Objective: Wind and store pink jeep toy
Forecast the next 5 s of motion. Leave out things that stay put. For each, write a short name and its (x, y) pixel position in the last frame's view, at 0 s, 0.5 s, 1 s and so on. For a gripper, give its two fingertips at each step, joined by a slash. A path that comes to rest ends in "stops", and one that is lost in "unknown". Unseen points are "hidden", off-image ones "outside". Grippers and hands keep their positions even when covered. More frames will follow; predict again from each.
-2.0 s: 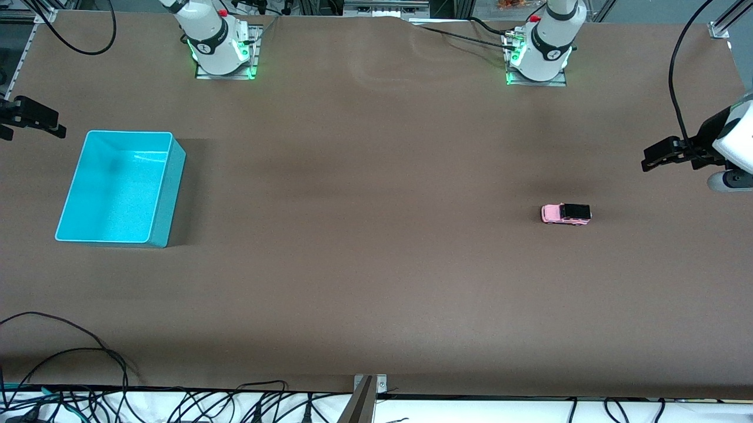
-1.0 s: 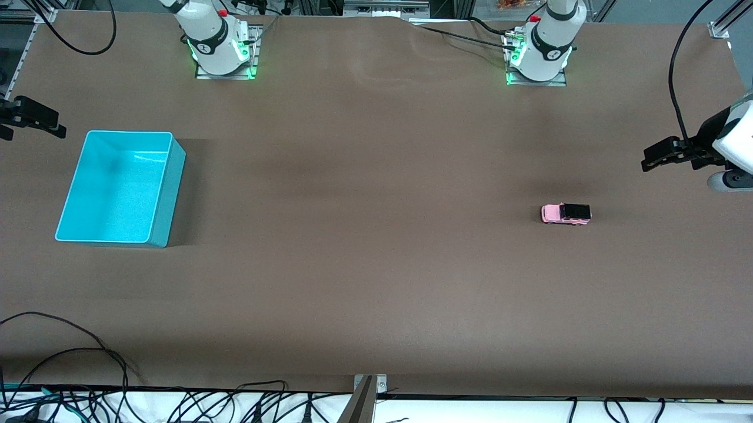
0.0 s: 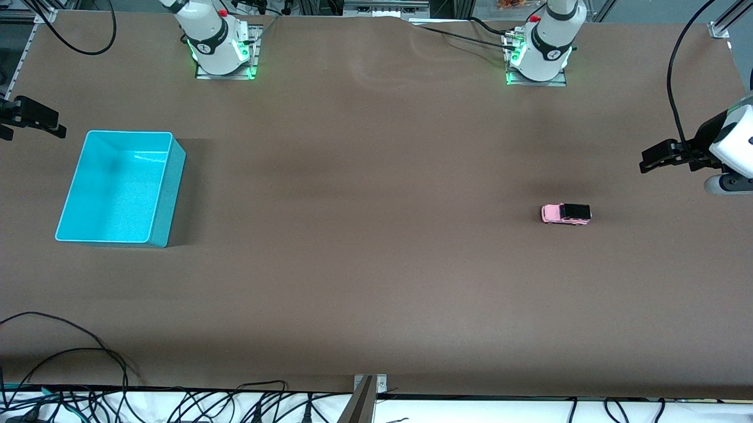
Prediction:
pink toy jeep: (566, 214) (566, 214) (566, 214) (566, 214) (566, 214) (566, 214) (566, 214) (564, 215) (553, 218) (528, 217) (518, 217)
robot's left gripper: (643, 168)/(689, 166) (642, 169)/(687, 166) (633, 183)/(666, 158) (617, 211)/(628, 174) (600, 223)/(598, 190) (585, 227)/(581, 197) (576, 230)/(573, 202) (571, 224)/(569, 208) (558, 226)/(557, 210) (530, 222)/(528, 207) (520, 225)/(519, 210)

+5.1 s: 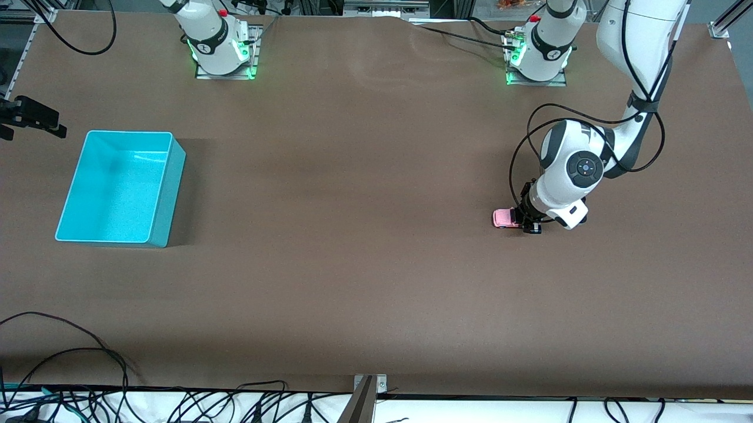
pink toy jeep: (516, 217) (521, 218) (542, 219) (565, 220) (590, 221) (600, 221) (574, 219) (526, 216) (451, 212) (357, 207) (257, 200)
robot's left gripper: (520, 225)/(519, 210) (525, 226)/(523, 210) (547, 227)/(546, 212) (570, 228)/(568, 213) (600, 228)/(598, 213) (610, 229)/(609, 208) (642, 234)/(643, 202) (652, 229)/(661, 196) (665, 215)/(695, 189) (675, 196)/(720, 186) (675, 182)/(723, 184)

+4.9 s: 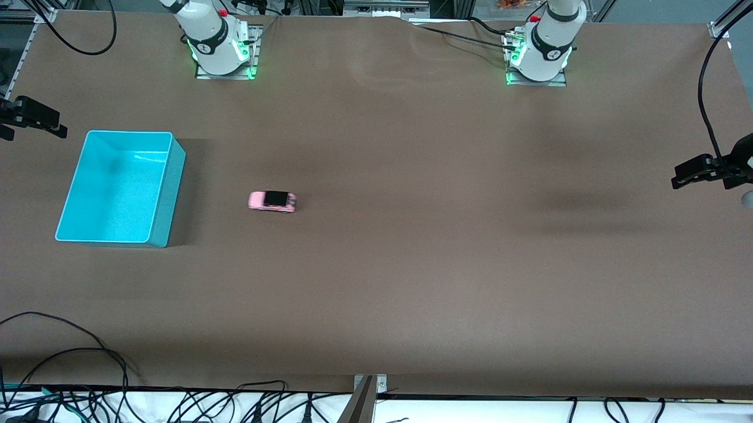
pink toy jeep: (272, 201) (200, 195) stops
robot's left gripper: (675, 183)/(723, 184) (667, 179)/(714, 182) (663, 179)/(710, 182) (662, 179)/(709, 182) (661, 178)/(708, 182) (666, 176)/(713, 179) (669, 175)/(717, 177) (666, 176)/(713, 179) (666, 179)/(713, 182) (662, 183)/(708, 186) (663, 187)/(710, 190)
robot's right gripper: (16, 135)/(63, 133) (16, 135)/(63, 133) (16, 135)/(63, 133) (16, 135)/(63, 133) (34, 139)/(81, 135) (42, 141)/(89, 137) (71, 157)/(114, 152) (95, 168)/(135, 163) (121, 171)/(157, 166) (158, 166)/(190, 170) (175, 165)/(199, 183)

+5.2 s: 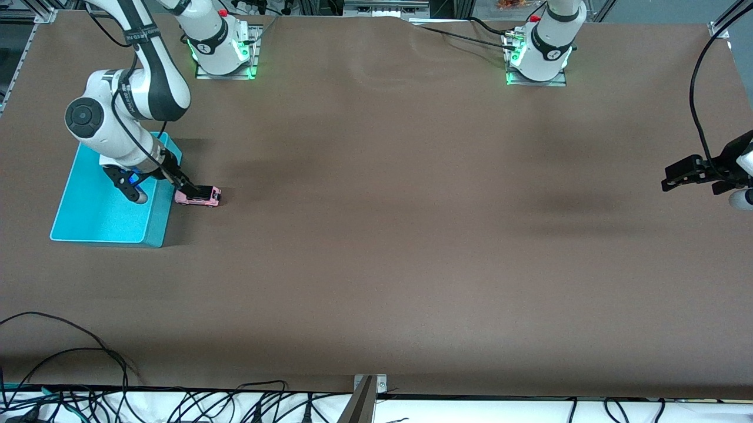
pink toy jeep: (198, 195) (198, 195) (198, 195) (198, 196) (196, 202) (185, 208) (174, 208) (157, 190) (122, 171) (113, 165) (114, 162)
robot's left gripper: (665, 186)/(712, 189) (659, 185)/(707, 189) (667, 184)/(715, 188) (675, 184)/(724, 187) (673, 184)/(722, 187) (681, 182)/(726, 183) (662, 182)/(710, 186) (662, 182)/(710, 186) (673, 179)/(725, 184) stops
robot's right gripper: (179, 173)/(197, 195) (189, 181)/(197, 207) (199, 187)/(200, 214) (202, 189)/(202, 213) (200, 197)/(200, 212) (188, 202)/(188, 218) (176, 203)/(178, 217) (158, 182)/(168, 194) (116, 161)/(131, 166) (111, 159)/(126, 163) (111, 157)/(126, 162)

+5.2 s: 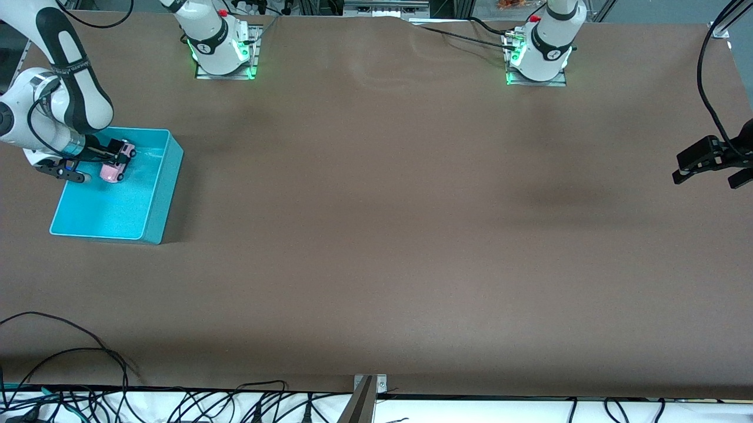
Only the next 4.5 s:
robot's right gripper: (115, 157)/(129, 162) (109, 155)/(132, 162) (97, 153)/(126, 162) (110, 160)/(141, 171) (107, 149)/(143, 159) (70, 127)/(108, 133) (59, 125)/(100, 129) (46, 125)/(88, 130) (45, 125)/(88, 130) (52, 127)/(96, 129)

